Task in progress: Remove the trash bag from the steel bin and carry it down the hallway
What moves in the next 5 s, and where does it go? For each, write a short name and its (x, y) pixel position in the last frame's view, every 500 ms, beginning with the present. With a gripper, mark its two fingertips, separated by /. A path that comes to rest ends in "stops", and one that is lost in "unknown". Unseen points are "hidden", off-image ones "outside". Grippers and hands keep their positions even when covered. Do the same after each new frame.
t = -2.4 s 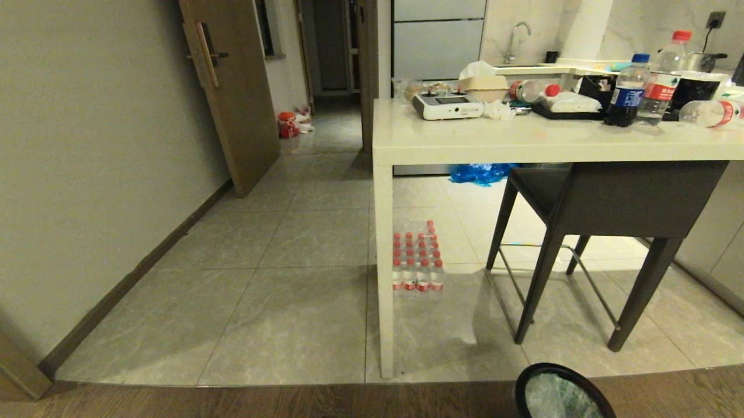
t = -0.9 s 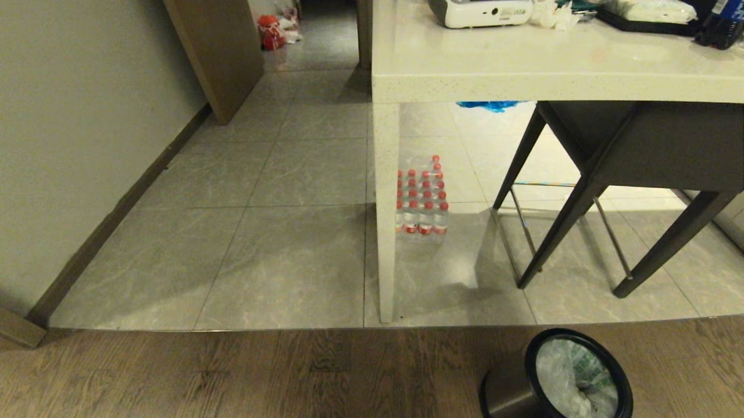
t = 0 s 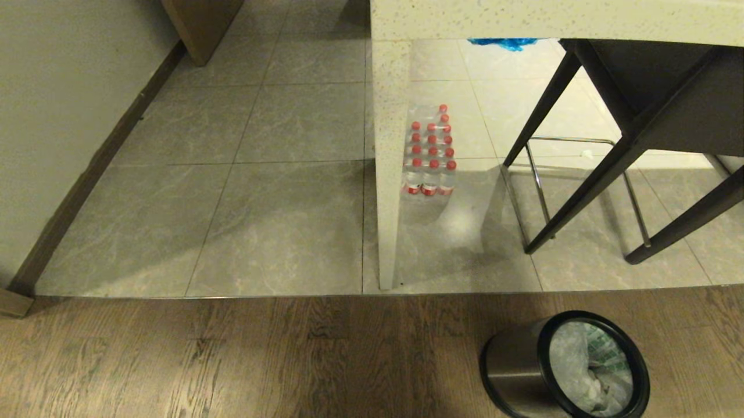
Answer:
steel bin outer sleeve with black rim: (566, 369) (572, 363) (578, 357) (579, 356) (579, 356) (579, 356) (579, 356) (580, 354) (588, 336) (603, 312) (622, 297)
steel inner bin with black base: (561, 370) (567, 363) (572, 356) (573, 355) (573, 355) (573, 355) (573, 355) (573, 353) (578, 339) (582, 324) (585, 317)
white trash bag with green print: (589, 368) (598, 363) (606, 358) (607, 358) (607, 358) (607, 358) (607, 358) (608, 354) (609, 336) (611, 319) (611, 314)
robot's right gripper: outside outside outside outside (741, 330)/(743, 330) (685, 368)/(723, 384) (650, 352)/(708, 375) (635, 332)/(670, 345) (642, 324)/(667, 333) (680, 326)/(695, 330) (711, 296)/(728, 300)

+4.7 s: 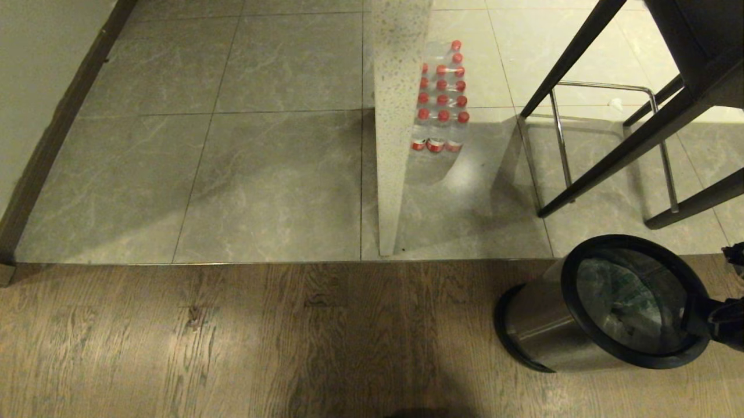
steel bin outer sleeve with black rim: (608, 304) (628, 297) (647, 297) (666, 288) (679, 310) (661, 302) (605, 277) (546, 251) (493, 228) (474, 226) (465, 225)
robot's right gripper: (691, 316)/(706, 320) (724, 293)/(740, 298) outside outside outside outside (713, 241)/(728, 244) (600, 222)/(613, 224) (537, 208)/(547, 210) (511, 210)/(522, 212) (508, 220)/(542, 223)

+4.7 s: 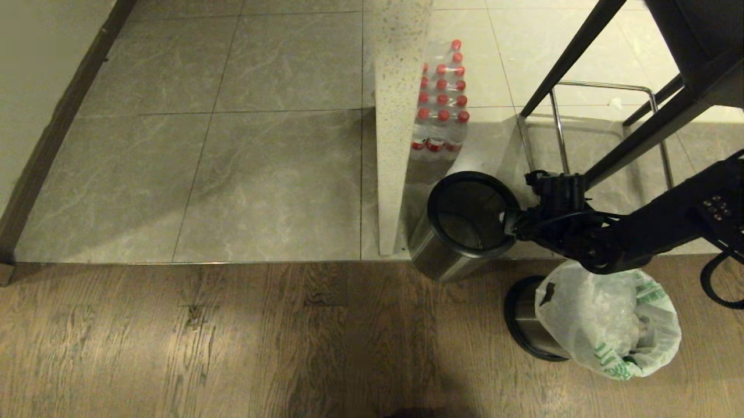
robot's right gripper: (504, 218)/(527, 221) (527, 235)/(571, 238) (645, 317)/(648, 317) (722, 381)/(724, 382) (694, 350)/(728, 370) (663, 337)/(713, 367) (652, 332)/(707, 366) (648, 333)/(699, 365) (669, 348)/(671, 349) (680, 346)/(681, 347) (699, 347)/(700, 348)

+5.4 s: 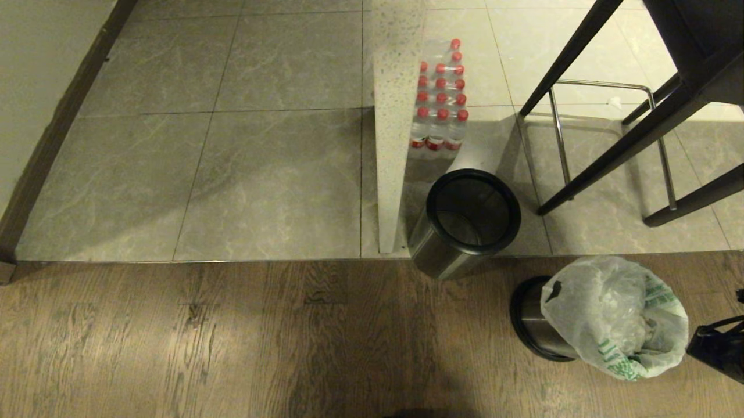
robot's right gripper: (701, 357)/(718, 366) (677, 344)/(722, 368) (653, 331)/(707, 361) (654, 331)/(688, 349) (667, 342)/(669, 342) (666, 332)/(667, 333) (669, 334)/(670, 334) (683, 369)/(684, 370) (665, 359)/(703, 380) (645, 343)/(695, 372) (638, 330)/(690, 362)

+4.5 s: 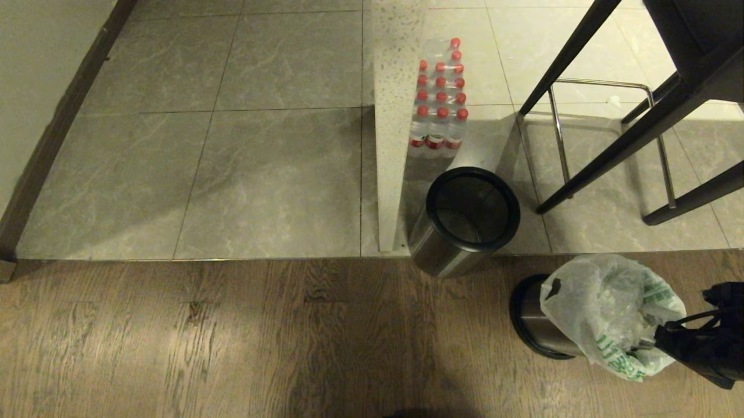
steel inner bin with black base: (593, 317) (592, 316) (591, 315) (589, 310) (608, 327) (611, 328) (611, 326) (616, 325) (635, 331) stops
white trash bag with green print: (611, 317) (611, 315) (610, 312) (608, 308) (623, 323) (628, 323) (631, 321) (639, 322) (663, 332) stops
robot's right gripper: (644, 342)/(695, 371) (638, 329)/(690, 361) (660, 344)/(667, 347) (668, 342)/(670, 343) (693, 350)/(695, 351) (719, 385)/(721, 386) (704, 348)/(706, 349) (718, 354)/(719, 354) (705, 353)/(732, 364) (692, 350)/(741, 370) (683, 348)/(738, 373)

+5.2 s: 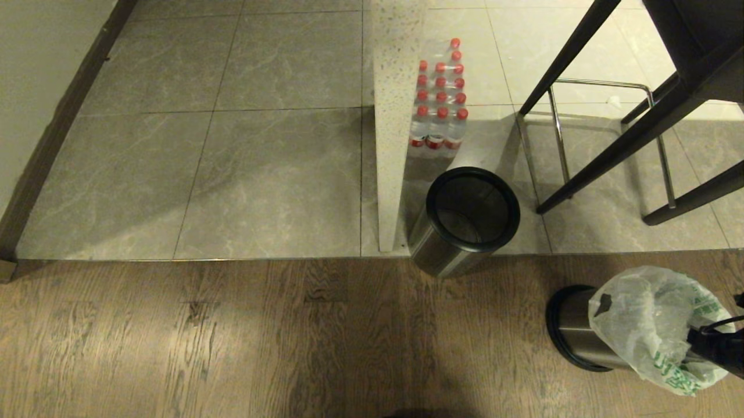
robot's right gripper: (673, 342)/(728, 370) (678, 338)/(725, 360) (705, 348)/(706, 349) (721, 362)/(722, 363) (724, 371)/(726, 371) (714, 368)/(716, 368) (677, 348)/(678, 348) (682, 337)/(683, 338) (702, 365)/(704, 366) (724, 417)/(726, 417) (685, 390)/(687, 390)

